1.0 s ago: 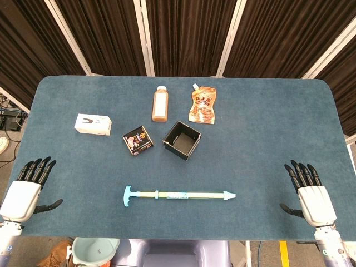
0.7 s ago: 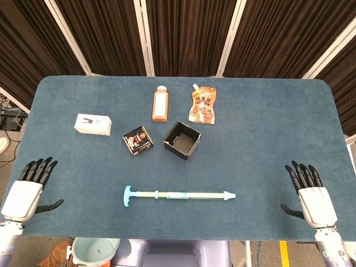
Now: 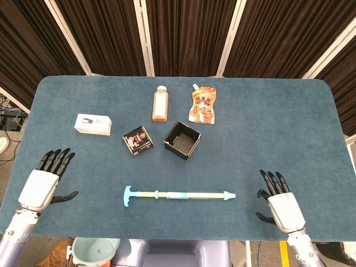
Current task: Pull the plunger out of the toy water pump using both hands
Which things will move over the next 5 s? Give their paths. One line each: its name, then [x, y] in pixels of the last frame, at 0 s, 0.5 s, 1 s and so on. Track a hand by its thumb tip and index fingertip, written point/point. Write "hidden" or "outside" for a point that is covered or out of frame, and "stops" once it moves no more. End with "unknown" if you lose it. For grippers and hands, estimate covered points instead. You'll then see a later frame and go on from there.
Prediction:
blue and yellow toy water pump: [179, 195] [179, 195] [179, 195] [179, 195] [179, 195] [180, 195] [179, 193] [177, 192] [173, 192] [176, 188] [178, 185]
left robot hand: [78, 192]/[75, 153] [89, 180]/[86, 142] [87, 178]/[84, 140] [86, 177]/[83, 140] [85, 177]/[82, 139] [86, 177]/[84, 140] [97, 176]/[96, 147] [120, 182]/[122, 160] [133, 190]/[136, 172] [136, 184]/[137, 176] [134, 183]/[136, 177]
right robot hand: [256, 213]/[258, 197] [237, 205]/[239, 192] [219, 207]/[220, 193] [212, 203]/[212, 190] [212, 200]/[213, 190] [212, 201]/[214, 190] [212, 201]/[214, 190] [210, 201]/[212, 190] [207, 202]/[207, 190] [210, 199]/[211, 187] [217, 192]/[220, 183]

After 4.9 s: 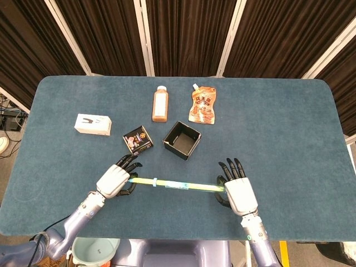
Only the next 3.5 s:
blue and yellow toy water pump: [178, 185] [180, 181] [181, 177] [184, 171] [186, 168] [184, 170] [184, 179] [184, 181]
left robot hand: [135, 183]/[136, 177] [130, 184]/[131, 177] [113, 184]/[115, 177] [106, 184]/[107, 177] [105, 182]/[106, 175] [106, 179]/[108, 170] [109, 183]/[115, 159] [102, 184]/[104, 149]
right robot hand: [216, 193]/[218, 184] [227, 187]/[230, 177] [244, 177]/[248, 167] [256, 168]/[261, 158] [260, 162]/[266, 152] [258, 168]/[263, 160] [254, 185]/[256, 170] [255, 198]/[253, 161]

